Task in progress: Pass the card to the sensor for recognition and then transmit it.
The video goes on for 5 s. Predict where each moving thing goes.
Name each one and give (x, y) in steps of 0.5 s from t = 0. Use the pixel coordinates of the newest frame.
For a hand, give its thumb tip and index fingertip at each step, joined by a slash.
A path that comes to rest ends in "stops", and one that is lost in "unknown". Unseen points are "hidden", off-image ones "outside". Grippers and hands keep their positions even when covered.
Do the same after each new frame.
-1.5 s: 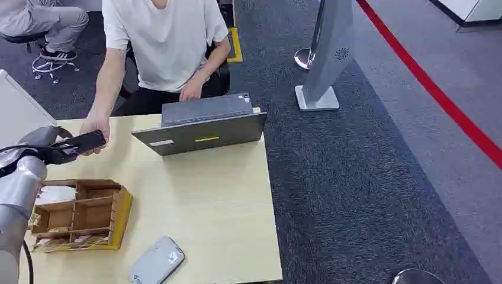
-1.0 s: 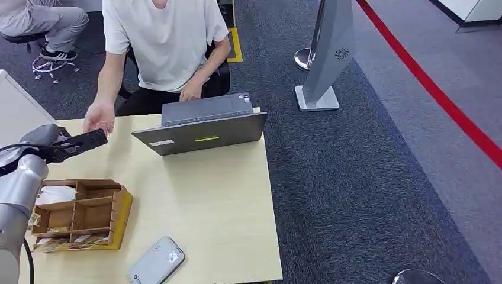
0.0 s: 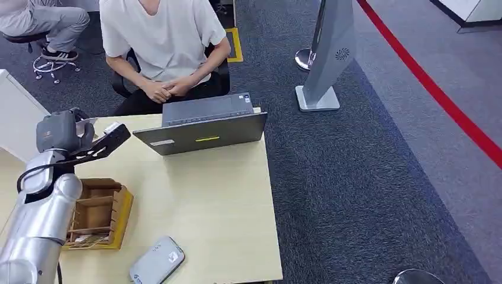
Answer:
white printed card: (87, 123) (100, 143) (113, 162) (120, 182) (133, 191) (143, 208) (148, 227) (153, 245) (155, 255) (153, 262) (149, 253)
robot hand: (89, 126)/(84, 118) (103, 146)/(98, 139) (117, 166)/(113, 159) (124, 185)/(120, 179) (134, 195)/(132, 188) (146, 211)/(144, 205) (152, 229)/(150, 222) (158, 246)/(157, 239) (160, 257)/(160, 249) (158, 264)/(158, 256) (154, 254)/(155, 246)

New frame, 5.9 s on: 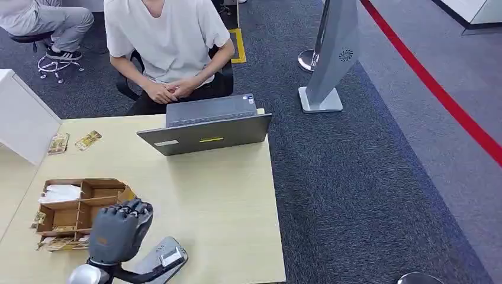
white printed card: (144, 217) (118, 178) (102, 155) (102, 154) (80, 111) (53, 53) (63, 62) hidden (126, 130) (126, 133) (125, 136)
robot hand: (148, 217)/(147, 209) (124, 178)/(121, 171) (110, 153)/(104, 147) (110, 153)/(104, 146) (85, 112)/(79, 105) (55, 57)/(48, 47) (64, 64)/(58, 53) (80, 82)/(56, 25) (99, 128)/(74, 80) (102, 167)/(82, 126) (105, 207)/(90, 171)
human hand on the left: (175, 88)/(177, 99) (171, 97)/(170, 106) (169, 102)/(166, 111) (170, 103)/(167, 111) (170, 102)/(167, 110) (170, 101)/(166, 110) (169, 101)/(166, 109) (169, 101)/(166, 109) (169, 100)/(166, 109) (171, 94)/(169, 104) (172, 88)/(172, 98)
human hand on the right: (167, 86)/(173, 95) (124, 95)/(133, 111) (97, 106)/(108, 126) (93, 115)/(106, 135) (69, 81)/(83, 101) (53, 45)/(58, 57) (60, 57)/(67, 66) (93, 98)/(103, 104) (125, 121)/(119, 114) (144, 106)/(143, 105) (163, 91)/(167, 96)

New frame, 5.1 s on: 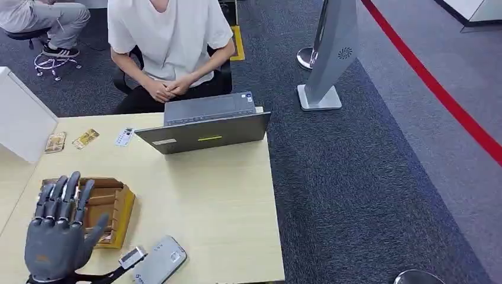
robot hand: (106, 215)/(92, 180) (99, 249)/(106, 215) (93, 283)/(120, 250) (104, 283)/(124, 232) (111, 270)/(125, 220) (109, 258)/(119, 210) (105, 250)/(111, 202) (97, 253)/(101, 204) (88, 262)/(91, 211) (85, 262)/(87, 210) (86, 259)/(88, 209)
bystander's hand: outside outside (64, 40)/(64, 45) (65, 38)/(65, 44) (69, 37)/(70, 42) (68, 33)/(70, 38) (64, 35)/(64, 39) (64, 35)/(64, 40) (68, 33)/(69, 38) stops

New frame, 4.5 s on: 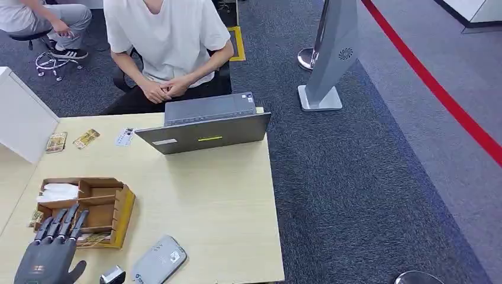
yellow picture card: (90, 241) (90, 241) (90, 241) (90, 241) (90, 241) (90, 241) (92, 246) (92, 242) (86, 233) (71, 218) hidden
wooden compartment organizer: (84, 213) (84, 213) (84, 213) (84, 213) (84, 213) (84, 213) (80, 219) (74, 224) (75, 222) (76, 221) (84, 215)
robot hand: (85, 262)/(87, 210) (86, 259)/(88, 209) (91, 257)/(89, 208) (98, 260)/(92, 211) (100, 261)/(94, 213) (98, 255)/(91, 225) (94, 249)/(92, 238) (95, 244)/(92, 235) (88, 237)/(86, 228) (70, 226)/(69, 217) (40, 139)/(36, 130)
human hand on the left: (170, 87)/(171, 98) (170, 87)/(170, 99) (169, 88)/(168, 102) (169, 89)/(167, 102) (169, 89)/(167, 103) (169, 89)/(167, 103) (168, 91)/(166, 104) (167, 98)/(164, 107) (164, 103)/(160, 111) (161, 104)/(156, 111) (167, 104)/(163, 111)
human hand on the right: (162, 86)/(168, 94) (161, 86)/(168, 95) (161, 87)/(167, 97) (161, 88)/(167, 97) (161, 88)/(167, 98) (161, 89)/(167, 98) (162, 91)/(167, 99) (152, 92)/(154, 98) (123, 95)/(124, 109) (91, 115)/(97, 145) (109, 103)/(105, 136)
bystander's hand: (71, 31)/(72, 36) (70, 32)/(72, 37) (69, 33)/(71, 38) (70, 33)/(71, 38) (70, 33)/(71, 38) (69, 33)/(71, 38) (70, 33)/(72, 37) (71, 32)/(73, 37) (71, 32)/(74, 37) (71, 32)/(74, 37) (82, 34)/(83, 39)

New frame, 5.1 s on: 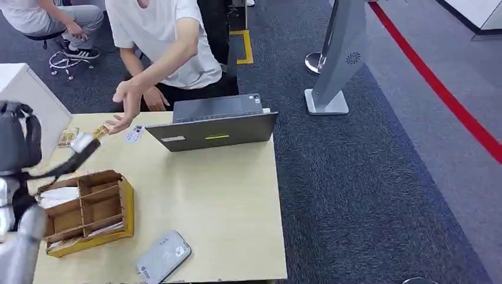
white printed card: (135, 134) (125, 137) stops
yellow picture card: hidden (37, 55) (57, 63) (98, 87) (121, 88) (144, 89) (145, 92) (148, 92) (135, 90) (119, 107) (95, 199)
wooden compartment organizer: (85, 214) (78, 219) (78, 219) (78, 219) (78, 219) (78, 219) (77, 220) stops
robot hand: (34, 118)/(29, 109) (38, 59)/(31, 46) (53, 62)/(38, 41) (68, 63)/(17, 12) (65, 64)/(18, 9) (61, 64)/(18, 6) (60, 75)/(22, 16) outside outside outside outside
human hand on the left: (169, 104)/(165, 111) (160, 104)/(156, 110) (160, 104)/(156, 110) (158, 103)/(156, 109) (151, 94)/(154, 103) (143, 85)/(151, 97) (144, 86)/(152, 100) (147, 88)/(155, 101) (154, 97)/(155, 108) (160, 105)/(156, 113) (162, 103)/(159, 112)
human hand on the right: (115, 99)/(108, 132) (62, 53)/(55, 80) (61, 61)/(63, 71) (101, 83)/(99, 90) (124, 84)/(124, 92) (147, 84)/(149, 94) (145, 83)/(151, 97) (147, 83)/(154, 98) (131, 82)/(137, 97) (114, 100)/(119, 113) (87, 193)/(96, 202)
bystander's hand: (85, 35)/(85, 40) (71, 33)/(73, 37) (69, 32)/(72, 37) (71, 31)/(74, 36) (71, 31)/(72, 36) (70, 31)/(71, 36) (64, 32)/(65, 37) (69, 32)/(71, 37) stops

